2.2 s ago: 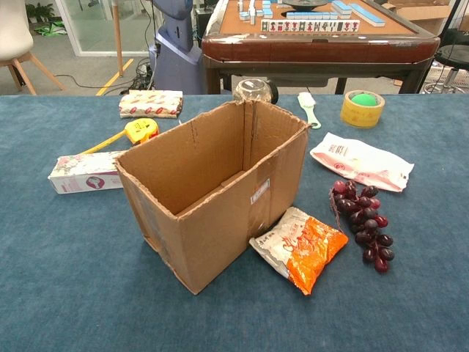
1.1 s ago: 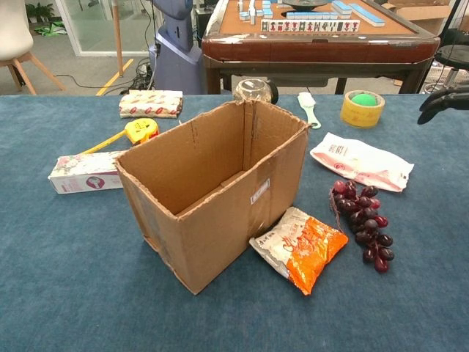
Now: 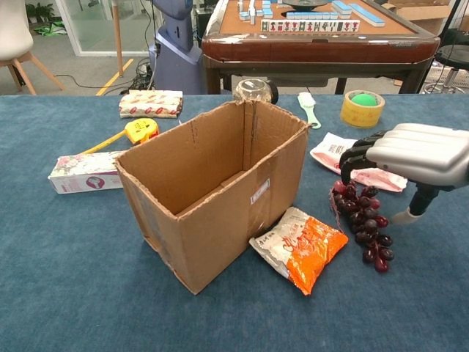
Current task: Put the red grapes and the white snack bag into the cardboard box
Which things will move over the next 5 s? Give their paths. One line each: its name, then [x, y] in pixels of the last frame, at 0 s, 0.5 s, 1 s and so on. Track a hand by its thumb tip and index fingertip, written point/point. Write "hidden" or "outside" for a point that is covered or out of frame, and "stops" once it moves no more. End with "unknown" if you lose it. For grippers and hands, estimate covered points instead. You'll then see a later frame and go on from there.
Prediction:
bunch of red grapes: [363, 220] [357, 216] [355, 229] [354, 210] [338, 154] [288, 87] [242, 104] [245, 180] [256, 183] stops
right robot hand: [392, 219]/[345, 183] [374, 222]/[334, 195] [364, 205]/[349, 197] [367, 185]/[356, 175] [361, 126]/[350, 114] [320, 51]/[306, 35] [275, 54]/[247, 13] [293, 98]/[251, 16] [377, 87]/[355, 10] [410, 123]/[397, 54] [391, 158]/[382, 96]

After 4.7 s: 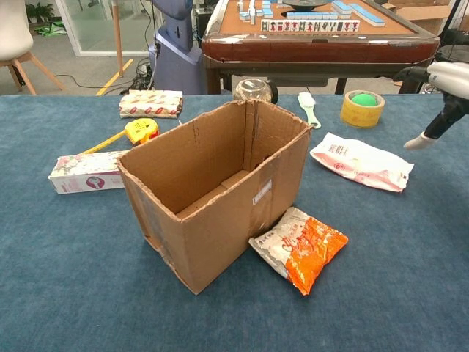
white and pink snack bag: [362, 162] [362, 162] [362, 162] [362, 162] [366, 154] [369, 99] [344, 61] [295, 71] [260, 114] [252, 135] [241, 143]
right robot hand: [405, 146]/[394, 79] [381, 166]/[374, 107] [367, 178]/[363, 126] [358, 180]/[355, 136] [359, 166]/[357, 133] [362, 116]/[355, 73] [354, 87]/[328, 35] [315, 97]/[273, 51] [284, 133]/[235, 96] [290, 118]/[223, 53] [359, 89]/[325, 15]

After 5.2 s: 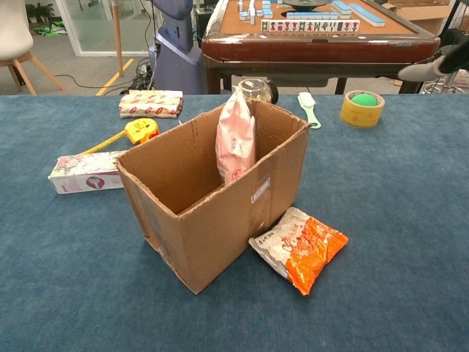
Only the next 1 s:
robot's right hand: [397, 33] outside outside

